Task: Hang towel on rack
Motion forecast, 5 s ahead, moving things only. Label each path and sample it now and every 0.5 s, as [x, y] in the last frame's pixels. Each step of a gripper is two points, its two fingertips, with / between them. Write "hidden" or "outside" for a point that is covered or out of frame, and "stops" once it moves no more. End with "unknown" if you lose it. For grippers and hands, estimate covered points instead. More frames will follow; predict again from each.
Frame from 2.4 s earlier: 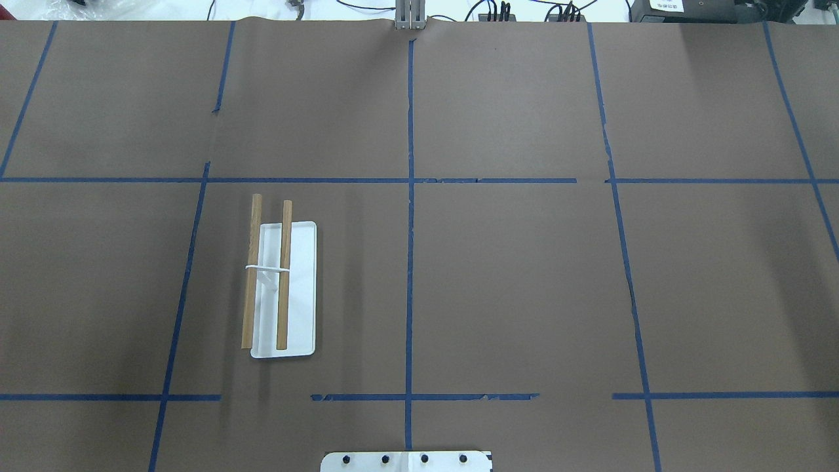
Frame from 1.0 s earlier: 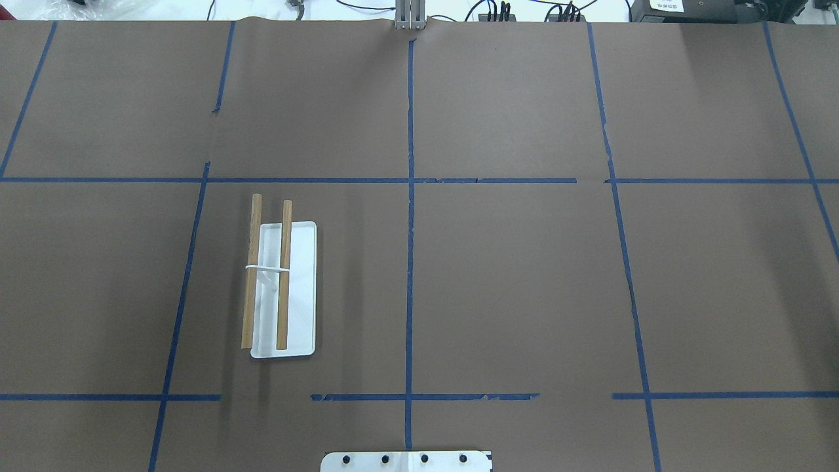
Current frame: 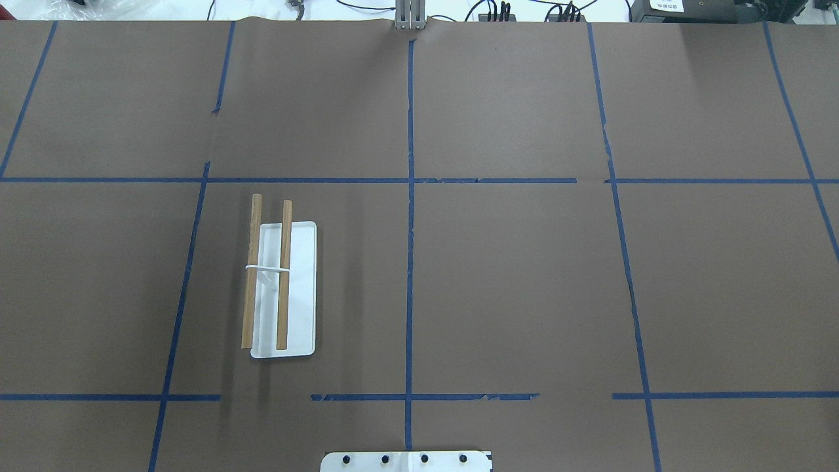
purple towel: hidden hidden hidden hidden hidden hidden hidden [806, 192] [675, 185] [544, 178] [433, 177]
robot's left gripper: outside outside outside outside outside outside outside outside outside outside/[34, 63] [146, 86]/[182, 62]
robot's right gripper: outside outside outside outside outside outside outside outside [776, 95]/[777, 95] [573, 91]/[574, 91] [443, 131]/[443, 131]

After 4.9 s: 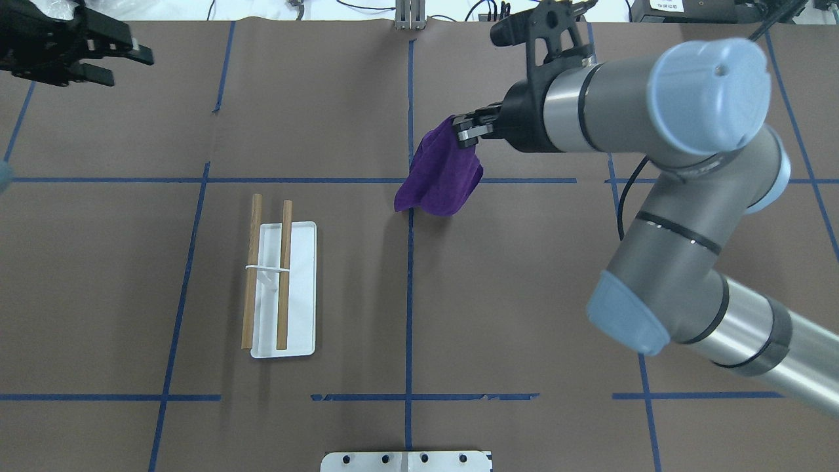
purple towel: [440, 172] [404, 197] [386, 209] [375, 216] [380, 213] [378, 209] [370, 214] [359, 220] [322, 236] [290, 246] [271, 248]
robot's left gripper: [111, 79]/[150, 60] [266, 117]/[292, 86] [337, 162]/[362, 133] [354, 191]/[379, 165] [360, 184]/[366, 178] [358, 184]/[360, 182] [358, 182]/[359, 181] [344, 184]/[345, 184] [283, 203]/[284, 202] [230, 226]/[231, 225] [216, 229]/[217, 229]
robot's right gripper: [463, 122]/[463, 122] [393, 156]/[393, 155] [373, 158]/[374, 157] [362, 152]/[362, 151] [361, 149]/[361, 148] [365, 145]/[365, 145] [371, 155]/[375, 153] [390, 188]/[443, 166] [517, 168]/[571, 147] [639, 168]/[689, 142] [722, 169]/[770, 140]

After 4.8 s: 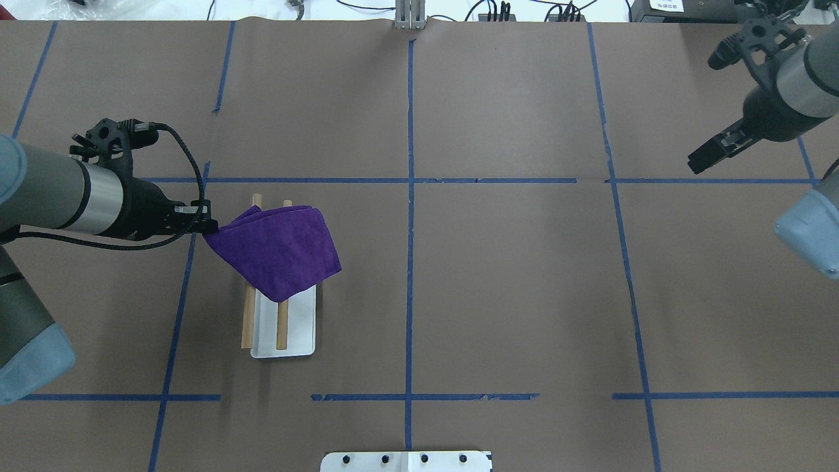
robot's left gripper: [220, 230]/[221, 230] [208, 223]/[210, 222] [190, 217]/[216, 216] [110, 185]/[156, 193] outside outside outside outside outside stops
robot's right gripper: [690, 169]/[739, 141] [736, 171]/[785, 142] [795, 185]/outside outside outside stops

